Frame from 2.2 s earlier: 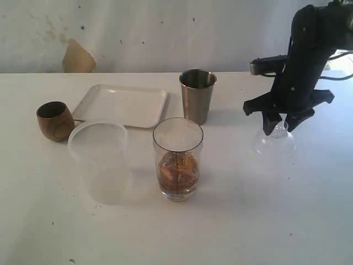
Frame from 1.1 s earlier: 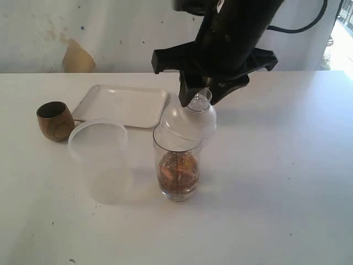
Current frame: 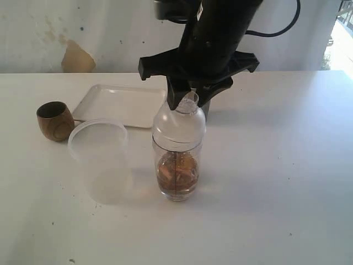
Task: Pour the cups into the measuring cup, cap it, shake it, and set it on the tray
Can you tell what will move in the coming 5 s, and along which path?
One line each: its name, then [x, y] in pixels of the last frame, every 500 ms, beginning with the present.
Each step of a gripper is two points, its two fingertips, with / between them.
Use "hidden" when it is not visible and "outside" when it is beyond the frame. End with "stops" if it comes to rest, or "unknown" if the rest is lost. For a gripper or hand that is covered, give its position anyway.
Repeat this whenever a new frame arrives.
clear domed shaker lid: [180, 119] [179, 120] [178, 123] [176, 125] stops
robot's right gripper: [170, 105]/[195, 102] [170, 105]/[195, 102] [169, 111]/[194, 107] [165, 114]/[189, 109] [166, 117]/[189, 108] [165, 118]/[189, 110] [157, 126]/[192, 113] [153, 115]/[189, 104] [174, 101]/[174, 100] [171, 112]/[172, 112] [168, 108]/[177, 105]

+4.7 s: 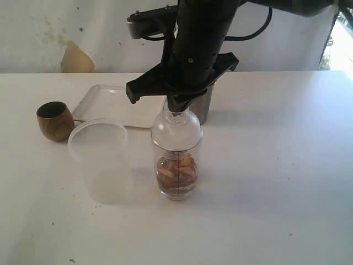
clear domed shaker lid: [177, 127] [177, 127] [177, 127] [177, 127] [177, 127] [177, 127] [176, 127] [176, 127] [177, 125] [184, 96] [202, 62]
clear measuring cup with ingredients: [177, 162] [177, 162] [177, 162] [177, 162] [177, 162] [177, 163] [176, 163] [176, 163] [177, 162] [185, 142] [202, 117]
robot's right gripper: [171, 112]/[172, 112] [157, 93]/[182, 85] [162, 64]/[193, 52] [183, 77]/[236, 52] [170, 154]/[220, 127] [170, 181]/[215, 154] [161, 182]/[205, 155] [147, 170]/[189, 144] [148, 160]/[191, 138] [167, 141]/[206, 125] [182, 113]/[223, 97]

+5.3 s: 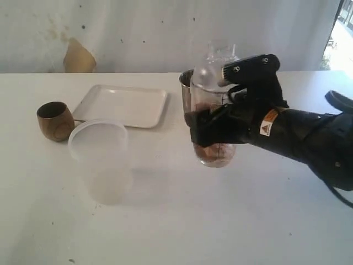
clear domed shaker lid: [216, 69] [191, 72] [171, 74] [155, 94] [142, 87] [152, 79] [141, 89] [136, 95] [134, 98] [129, 93] [127, 95]
clear measuring cup with ingredients: [214, 123] [196, 130] [183, 128] [184, 134] [179, 118] [193, 108] [189, 104] [183, 95] [179, 86] [175, 79] [172, 76]
robot's right gripper: [182, 121]/[221, 106] [164, 124]/[202, 106] [157, 121]/[197, 101] [159, 141]/[187, 102] [148, 117]/[167, 74] [171, 134]/[192, 99] [168, 122]/[176, 78] [180, 113]/[174, 69] [173, 108]/[161, 65] [172, 103]/[159, 59] [170, 103]/[156, 61]

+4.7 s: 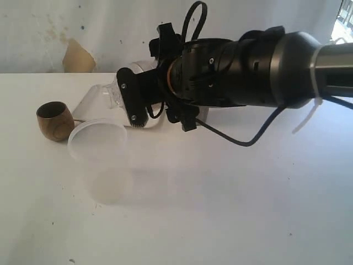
clear domed shaker lid: [128, 89] [126, 97] [124, 96] [122, 95] [122, 92] [122, 91] [122, 91] [121, 91] [119, 93] stops
clear measuring cup with ingredients: [174, 76] [170, 75] [168, 68] [164, 60] [162, 54] [160, 49] [159, 48] [158, 48] [156, 49] stops
robot's right gripper: [170, 100]/[159, 57] [166, 100]/[150, 59] [168, 93]/[147, 54] [167, 86]/[141, 50] [165, 81]/[135, 47] [164, 77]/[132, 44] [164, 76]/[131, 44] [163, 77]/[131, 45] [160, 77]/[127, 46] [160, 76]/[124, 47] [160, 76]/[124, 48]

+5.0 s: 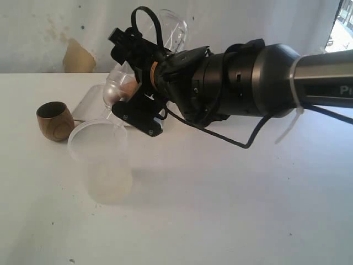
clear domed shaker lid: [121, 94] [117, 98] [118, 99] [116, 100] [108, 100] [113, 99] [117, 99] [117, 99] [111, 92] [105, 65] [115, 31]
clear measuring cup with ingredients: [154, 47] [148, 51] [146, 50] [143, 51] [142, 56] [148, 59] [153, 61] [152, 60] [152, 65] [153, 73] [142, 66]
robot's right gripper: [160, 76]/[124, 48] [156, 78]/[119, 51] [155, 78]/[117, 53] [153, 79]/[113, 57] [146, 86]/[112, 54] [157, 88]/[128, 55] [157, 90]/[128, 58] [156, 89]/[123, 60] [159, 87]/[130, 54] [140, 94]/[147, 50] [111, 90]/[147, 64]

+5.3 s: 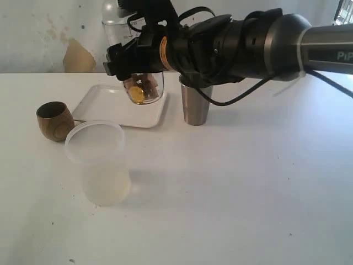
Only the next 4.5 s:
clear domed shaker lid: [122, 8] [99, 28] hidden [118, 32] [117, 36] [125, 44] [133, 51] [134, 54] [136, 57] [136, 60]
clear measuring cup with ingredients: [135, 62] [115, 77] [111, 41] [117, 64] [118, 82] [129, 87] [138, 90] [139, 93] [141, 96] [141, 98]
robot's right gripper: [107, 61]/[146, 46] [90, 77]/[124, 59] [74, 18]/[118, 10] [100, 69]/[136, 56] [93, 71]/[128, 58] [106, 84]/[139, 69] [117, 87]/[149, 76] [114, 86]/[146, 74] [118, 89]/[149, 78] [118, 91]/[154, 77]

